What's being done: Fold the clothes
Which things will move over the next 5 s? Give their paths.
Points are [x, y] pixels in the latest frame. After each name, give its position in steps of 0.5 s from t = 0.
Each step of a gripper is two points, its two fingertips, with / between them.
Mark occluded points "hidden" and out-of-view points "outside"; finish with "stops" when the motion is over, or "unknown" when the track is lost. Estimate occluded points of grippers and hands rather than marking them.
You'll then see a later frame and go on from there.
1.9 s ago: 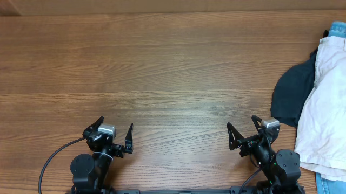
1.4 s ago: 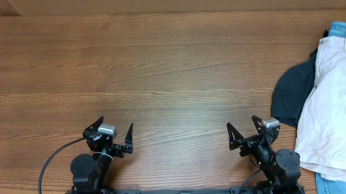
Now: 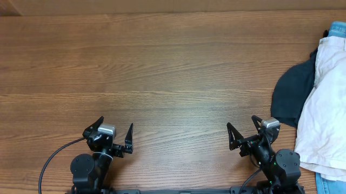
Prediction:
robot's left gripper: [103, 118]/[131, 124] [103, 118]/[131, 124] [103, 118]/[131, 124] [103, 118]/[131, 124] [103, 118]/[131, 124] [113, 116]/[139, 125] [99, 112]/[129, 118] [88, 72]/[120, 71] [90, 74]/[121, 73] [93, 78]/[123, 77] [94, 79]/[124, 78]
robot's right gripper: [228, 125]/[251, 118] [228, 125]/[251, 118] [228, 125]/[251, 118] [228, 125]/[251, 118] [228, 125]/[251, 118] [221, 129]/[240, 114] [226, 113]/[245, 106] [257, 65]/[282, 78] outside outside outside

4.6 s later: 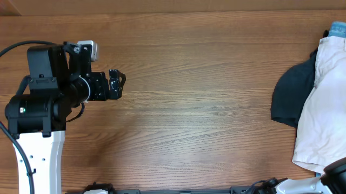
beige shorts: [330, 108] [330, 108] [330, 108] [330, 108] [332, 106] [301, 80] [227, 96] [200, 107] [201, 110] [202, 112] [151, 89]
robot's left gripper: [93, 78]/[123, 77] [94, 79]/[124, 78] [94, 79]/[124, 78] [94, 80]/[124, 80] [94, 82]/[124, 81] [94, 81]/[124, 80] [79, 70]/[113, 69] [92, 78]/[122, 78] [138, 94]/[158, 95] [154, 105]/[155, 105] [94, 91]/[94, 91]
robot's right gripper: outside outside outside outside outside [309, 35]/[309, 35] [195, 58]/[195, 58] [219, 68]/[239, 75] [221, 80]/[242, 88] [221, 80]/[242, 88] [224, 84]/[247, 91]

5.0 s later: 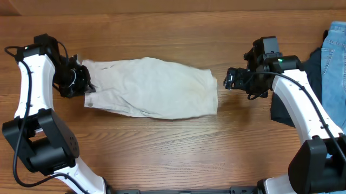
beige shorts: [151, 89] [151, 89] [144, 94] [141, 95] [141, 95] [141, 96] [140, 94] [140, 94] [140, 94] [142, 95] [147, 94]
robot's left gripper: [94, 91]/[94, 91] [95, 96]/[95, 95] [84, 87]/[91, 85] [70, 87]/[92, 81] [69, 87]/[89, 80] [77, 87]/[92, 84] [76, 76]/[82, 75] [69, 76]/[74, 75] [72, 83]/[92, 78] [87, 84]/[88, 84] [95, 80]/[96, 80]
robot's right gripper: [224, 84]/[247, 91] [190, 91]/[192, 91] [181, 107]/[181, 107] [183, 102]/[191, 106] [193, 95]/[200, 101] [194, 97]/[201, 103] [196, 97]/[203, 102] [203, 86]/[213, 89] [205, 96]/[219, 100] [206, 96]/[220, 100] [205, 84]/[219, 86]

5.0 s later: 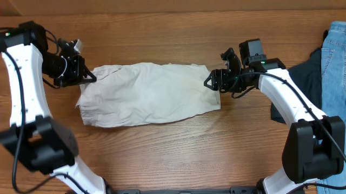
beige shorts: [147, 94] [155, 96] [154, 98] [142, 106] [133, 109] [128, 105] [125, 102] [125, 102] [124, 104] [116, 102] [107, 99]
robot's left gripper: [95, 80]/[96, 80] [116, 86]/[117, 86] [129, 88]/[130, 89] [118, 88]/[119, 88] [84, 63]/[85, 63] [39, 63]/[68, 58] [24, 91]/[61, 79] [77, 143]/[99, 126] [93, 146]/[93, 145] [58, 117]/[58, 117] [50, 91]/[51, 90]
robot's right gripper: [205, 84]/[219, 86] [205, 89]/[213, 90] [212, 88]/[214, 88] [205, 88]/[207, 89] [205, 88]/[207, 89] [204, 91]/[210, 92] [191, 100]/[205, 100] [192, 101]/[206, 101] [193, 100]/[208, 100] [170, 126]/[185, 120] [132, 142]/[146, 128]

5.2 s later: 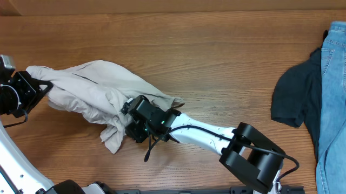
beige shorts: [104, 98] [116, 95] [116, 98] [115, 98] [115, 97] [117, 101] [123, 113] [131, 121] [131, 121] [131, 121] [140, 116]
robot's left gripper: [51, 86]/[51, 85] [50, 87]/[51, 86] [50, 89]/[50, 89] [50, 89]/[50, 89] [50, 89]/[50, 89] [57, 102]/[57, 101] [43, 121]/[52, 115] [52, 102]/[62, 97] [87, 90]/[97, 87] [108, 109]/[117, 107] [113, 126]/[122, 123]
robot's right gripper: [128, 133]/[136, 126] [183, 89]/[199, 83] [153, 136]/[172, 134] [147, 133]/[165, 138] [161, 136]/[161, 136] [201, 110]/[201, 110] [219, 107]/[220, 107] [185, 80]/[201, 81] [165, 76]/[181, 79] [165, 71]/[172, 76] [165, 53]/[165, 53]

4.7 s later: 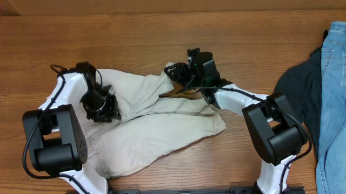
beige shorts: [131, 121] [146, 113] [156, 108] [155, 108] [159, 107] [169, 105] [173, 104] [173, 103] [179, 101] stops
robot's left gripper: [112, 122]/[120, 119] [114, 126]/[123, 123] [114, 126]/[123, 123] [114, 126]/[123, 123] [115, 126]/[123, 123] [115, 126]/[123, 122] [114, 125]/[123, 122] [114, 126]/[123, 122] [115, 126]/[123, 122] [115, 124]/[122, 122] [121, 78]/[131, 76]
robot's right gripper: [166, 70]/[168, 72] [184, 39]/[184, 39] [209, 66]/[210, 68] [200, 58]/[210, 68] [193, 21]/[193, 21] [227, 64]/[227, 65] [246, 49]/[256, 59] [219, 65]/[219, 65] [246, 23]/[247, 24] [243, 48]/[252, 60] [239, 53]/[247, 65]

